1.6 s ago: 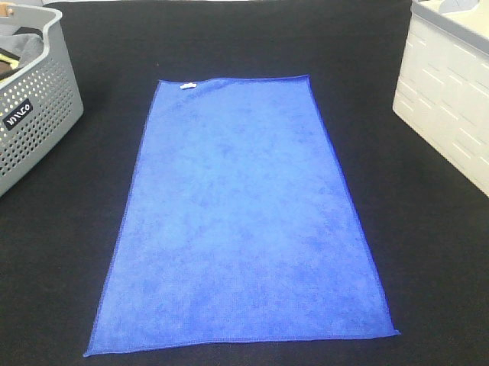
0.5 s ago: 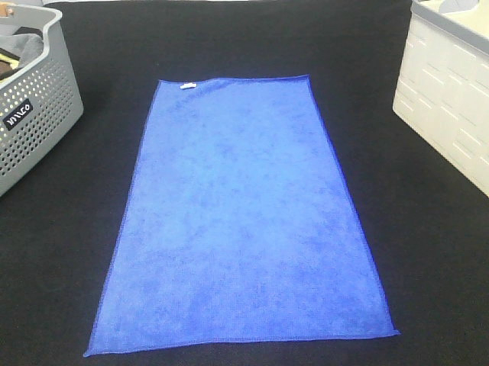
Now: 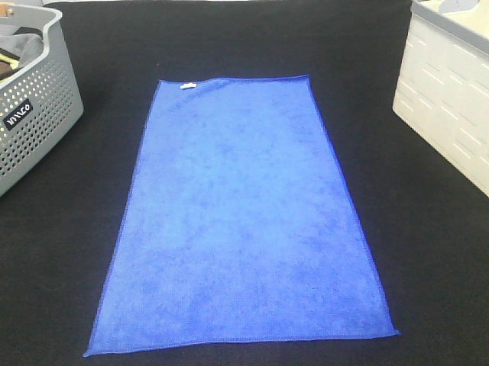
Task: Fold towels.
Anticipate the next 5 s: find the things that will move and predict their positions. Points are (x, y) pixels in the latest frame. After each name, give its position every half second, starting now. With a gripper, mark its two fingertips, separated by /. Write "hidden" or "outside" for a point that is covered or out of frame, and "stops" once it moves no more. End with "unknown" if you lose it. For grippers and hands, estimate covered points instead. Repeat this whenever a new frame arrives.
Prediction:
left gripper: outside outside outside outside outside outside outside (70, 253)/(34, 281) (79, 262)/(43, 289) (95, 278)/(60, 304) (128, 282)/(92, 303)
right gripper: outside outside outside outside outside outside outside (427, 258)/(466, 271) (399, 268)/(443, 280) (345, 288)/(400, 296) (338, 285)/(380, 293)

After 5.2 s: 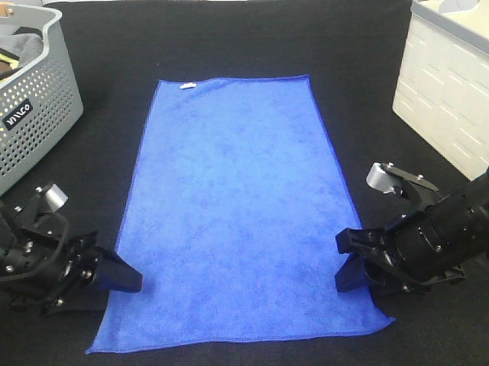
blue towel: (238, 221) (237, 222) (236, 223) (231, 240) (231, 252) (231, 215) (231, 169) (232, 161) (233, 153) (234, 147) (234, 147)
left gripper: (141, 283)/(105, 302) (126, 292)/(104, 304) (110, 301)/(103, 306) (94, 324)/(90, 328) (74, 342)/(71, 345) (99, 247)/(96, 250) (132, 134)/(129, 137) (146, 117)/(131, 122) (159, 100)/(132, 107) (168, 92)/(131, 101) (155, 120)/(119, 131)
right gripper: (337, 284)/(373, 290) (344, 287)/(365, 292) (351, 289)/(358, 293) (363, 327)/(368, 330) (376, 339)/(380, 342) (344, 244)/(348, 247) (305, 133)/(309, 135) (303, 123)/(319, 127) (302, 114)/(329, 118) (303, 110)/(338, 115) (311, 125)/(349, 133)

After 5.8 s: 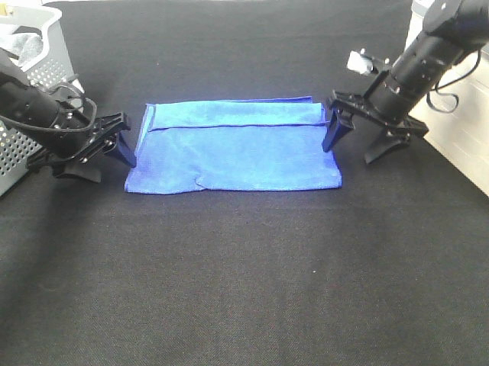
blue towel: (234, 147) (234, 147) (233, 148) (227, 159) (225, 185) (222, 158) (222, 150) (224, 152) stops
left gripper: (134, 165)/(100, 179) (142, 171)/(118, 178) (146, 177)/(131, 178) (124, 189)/(120, 190) (106, 221)/(101, 223) (109, 158)/(105, 160) (121, 135)/(107, 142) (137, 135)/(108, 148) (140, 134)/(98, 149) (146, 149)/(114, 162) (138, 153)/(125, 157)
right gripper: (325, 149)/(367, 161) (320, 162)/(349, 166) (317, 175)/(333, 172) (323, 186)/(329, 186) (337, 216)/(342, 215) (329, 159)/(335, 159) (319, 141)/(334, 144) (308, 145)/(337, 153) (307, 138)/(355, 149) stops

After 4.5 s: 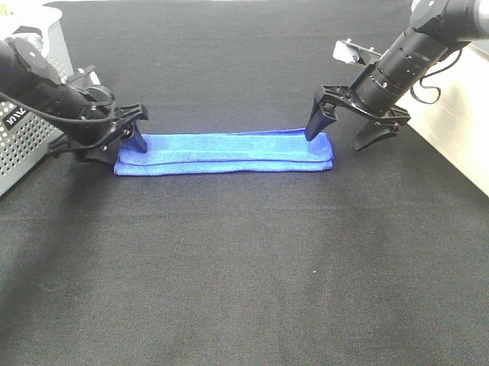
blue towel: (224, 153) (225, 153) (193, 140) (222, 142) (237, 148) stops
left gripper: (146, 150)/(115, 162) (137, 153)/(126, 157) (113, 95)/(107, 98) (208, 102)/(203, 104) (272, 110)/(253, 122) (264, 88)/(231, 109) (204, 59)/(174, 79) (194, 62)/(163, 80) outside outside outside
right gripper: (308, 139)/(355, 149) (308, 139)/(355, 149) (307, 141)/(355, 152) (307, 146)/(356, 158) (307, 147)/(356, 160) (278, 125)/(325, 146) (216, 77)/(257, 117) (212, 103)/(253, 141) outside outside outside

